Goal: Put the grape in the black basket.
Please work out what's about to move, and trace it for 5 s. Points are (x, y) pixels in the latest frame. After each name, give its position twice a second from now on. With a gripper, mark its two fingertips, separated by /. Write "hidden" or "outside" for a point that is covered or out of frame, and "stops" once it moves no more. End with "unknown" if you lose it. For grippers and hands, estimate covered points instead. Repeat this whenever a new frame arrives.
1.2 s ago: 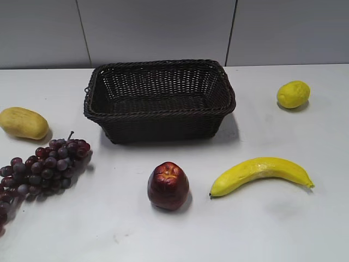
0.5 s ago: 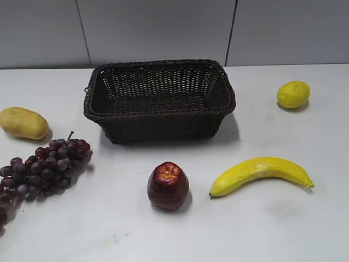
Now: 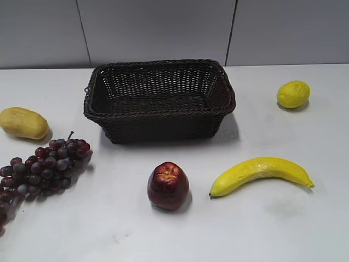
bunch of purple grapes: (40, 171) (40, 171) (41, 171) (41, 171) (39, 167) (42, 122) (57, 38) (103, 28) (130, 67) (143, 102) (143, 102)
robot's left gripper: outside outside (21, 145)/(51, 150) (49, 161)/(76, 167) (60, 165)/(74, 168) (61, 118)/(74, 121) outside outside (155, 86)/(165, 89) (148, 84)/(171, 91) (68, 9)/(99, 19)

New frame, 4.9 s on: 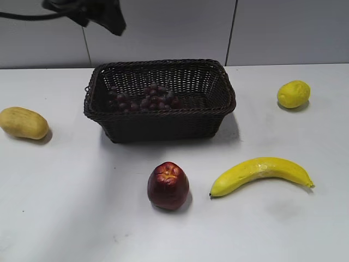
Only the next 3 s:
robot's left gripper: (88, 15)/(117, 24) outside/(33, 21) outside outside stops

